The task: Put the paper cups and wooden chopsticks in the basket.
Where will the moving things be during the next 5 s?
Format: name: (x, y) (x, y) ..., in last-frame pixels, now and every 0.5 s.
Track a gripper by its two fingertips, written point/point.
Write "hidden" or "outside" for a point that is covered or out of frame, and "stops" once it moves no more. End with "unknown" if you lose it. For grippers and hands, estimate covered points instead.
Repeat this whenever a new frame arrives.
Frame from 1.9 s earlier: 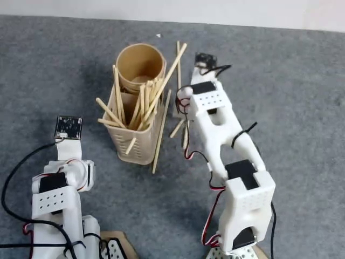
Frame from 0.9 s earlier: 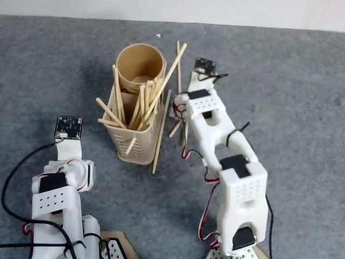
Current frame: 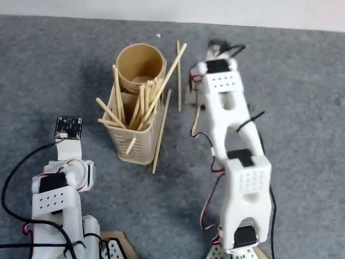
beige perforated basket: (136, 114) (136, 114) (136, 114) (136, 114) (136, 114) (136, 114) (136, 114) (136, 114) (136, 114) (133, 114) (75, 105)
stack of brown paper cups: (140, 68) (140, 68) (140, 68) (140, 68) (140, 68) (140, 68) (140, 68) (140, 68) (140, 68) (135, 67) (69, 55)
wooden chopstick: (205, 89) (185, 26) (140, 11) (123, 27) (134, 58) (142, 89) (143, 109) (143, 109) (143, 109) (136, 107) (81, 88)
wooden chopstick: (209, 93) hidden (167, 70) (154, 81) (150, 82) (149, 90) (148, 107) (148, 107) (148, 107) (141, 105) (86, 86)
left gripper: (73, 181)/(82, 181) (73, 181)/(82, 181) (73, 181)/(82, 181) (73, 181)/(82, 181) (73, 181)/(82, 181) (64, 171)/(75, 171) (48, 146)/(68, 145) (56, 121)/(96, 118) (88, 109)/(125, 109) (109, 108)/(119, 109) (54, 100)/(61, 99)
right gripper: (201, 109)/(208, 108) (176, 51)/(186, 51) (134, 33)/(147, 31) (122, 49)/(133, 46) (131, 80)/(144, 74) (144, 94)/(164, 85) (161, 92)/(186, 80) (176, 136)/(199, 125) (181, 155)/(203, 145) (181, 156)/(202, 146) (181, 158)/(203, 147)

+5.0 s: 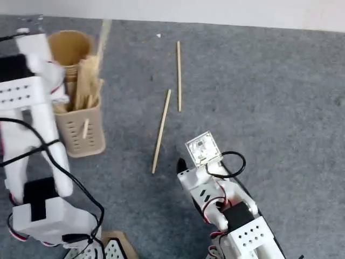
beige perforated basket: (75, 105) (69, 108) (68, 109) stops
stack of brown paper cups: (69, 55) (56, 61) (53, 62) (51, 63) stops
wooden chopstick: (81, 88) (75, 96) (74, 96) stops
wooden chopstick: (86, 86) (80, 93) (78, 93) stops
left gripper: (54, 100)/(61, 99) (46, 105)/(68, 100) (35, 123)/(62, 116) (23, 141)/(55, 132) (23, 156)/(51, 148) (31, 169)/(48, 163) (34, 176)/(45, 171) (21, 173)/(44, 161) (35, 159)/(72, 145) (116, 131)/(141, 135) (152, 129)/(171, 139)
right gripper: (181, 158)/(203, 147) (181, 158)/(203, 147) (186, 152)/(208, 142) (191, 146)/(213, 137) (184, 141)/(205, 132) (170, 135)/(190, 126) (165, 130)/(183, 122) (182, 134)/(201, 126) (212, 144)/(233, 138) (237, 147)/(259, 145) (247, 149)/(269, 149)

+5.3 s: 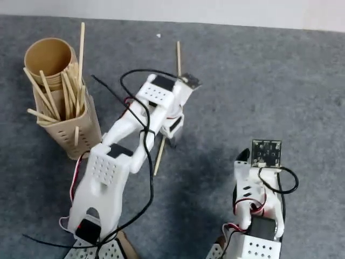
wooden chopstick: (165, 133) (109, 87) (53, 41) (23, 15) (32, 18) hidden hidden hidden (64, 98) stops
wooden chopstick: (179, 76) (186, 78) (194, 79) (198, 80) stops
left gripper: (155, 138)/(174, 147) (103, 97)/(118, 102) (50, 57)/(61, 57) (23, 37)/(31, 34) (34, 47)/(41, 45) (37, 52)/(49, 49) (36, 53)/(55, 49) (73, 62)/(96, 61) (141, 71)/(160, 78) (162, 75)/(177, 82) (164, 79)/(177, 85)
right gripper: (247, 149)/(269, 149) (247, 149)/(269, 149) (247, 149)/(269, 149) (247, 149)/(269, 149) (247, 149)/(269, 149) (247, 149)/(269, 149) (247, 149)/(269, 149) (265, 155)/(283, 158) (290, 167)/(303, 172) (287, 169)/(301, 175) (282, 167)/(296, 171)

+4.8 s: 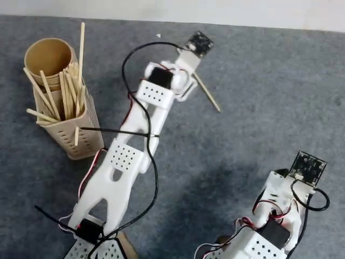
wooden chopstick: (198, 80) (198, 80) (198, 80) (198, 80) (198, 79) (199, 84) (183, 69) (141, 31) (113, 70) (100, 89) (98, 96)
left gripper: (172, 86)/(185, 93) (151, 67)/(164, 74) (57, 67)/(75, 70) (16, 121)/(27, 118) (8, 158)/(17, 152) (19, 170)/(28, 165) (20, 170)/(30, 166) (22, 172)/(31, 167) (22, 173)/(32, 169) (22, 174)/(32, 170) (20, 175)/(31, 171)
right gripper: (287, 169)/(301, 175) (274, 163)/(289, 166) (245, 129)/(264, 127) (220, 122)/(237, 116) (210, 113)/(222, 108) (209, 112)/(216, 109) (201, 105)/(207, 103) (150, 67)/(158, 65) (106, 85)/(111, 83) (90, 101)/(93, 99) (120, 127)/(124, 125)

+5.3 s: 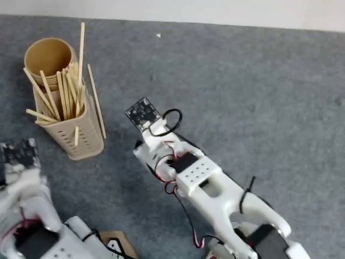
beige perforated basket: (66, 110) (66, 110) (66, 110) (66, 110) (66, 110) (61, 100) (41, 95) (37, 94) stops
stack of brown paper cups: (50, 63) (50, 63) (50, 63) (50, 63) (50, 63) (47, 54) (24, 49) (18, 49) stops
wooden chopstick: (72, 97) (72, 97) (72, 97) (72, 97) (72, 97) (63, 85) (42, 80) (38, 79) stops
wooden chopstick: (76, 94) (76, 94) (76, 94) (76, 94) (76, 94) (68, 83) (47, 77) (42, 76) stops
wooden chopstick: (63, 98) (63, 98) (63, 98) (63, 98) (64, 98) (59, 87) (37, 80) (31, 79) hidden hidden hidden
wooden chopstick: (97, 101) (97, 101) (97, 101) (97, 101) (97, 101) (97, 101) (97, 101) (97, 101) (97, 101) (102, 100) (108, 98)
left gripper: (19, 175)/(30, 172) (40, 152)/(61, 155) (41, 131)/(68, 135) (22, 116)/(48, 113) (34, 106)/(52, 103) (38, 93)/(48, 91) (20, 88)/(27, 86) (3, 52)/(8, 36) (69, 78)/(89, 75) (92, 96)/(112, 97) (99, 107)/(113, 108)
right gripper: (137, 143)/(142, 140) (183, 147)/(188, 145) (210, 150)/(215, 148) stops

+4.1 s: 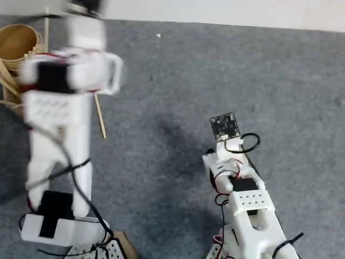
wooden chopstick: (38, 79) (38, 79) (38, 79) (35, 79) (31, 79) (36, 79) stops
wooden chopstick: (97, 101) (103, 99) (110, 97) (124, 80) (153, 31) hidden hidden hidden hidden hidden hidden
left gripper: (86, 86)/(111, 87) (94, 98)/(112, 99) (101, 109)/(113, 110) (113, 106)/(121, 107) (134, 67)/(141, 69) outside outside (2, 50)/(11, 47) (6, 68)/(25, 65) (15, 87)/(37, 84) (33, 110)/(49, 107)
right gripper: (209, 151)/(215, 148) (209, 151)/(215, 148) (209, 151)/(215, 148) (209, 150)/(215, 148) (209, 149)/(215, 146) (209, 147)/(215, 145) (209, 147)/(215, 145) (209, 148)/(215, 146) (208, 148)/(213, 146) (210, 149)/(216, 147) (219, 149)/(225, 148)

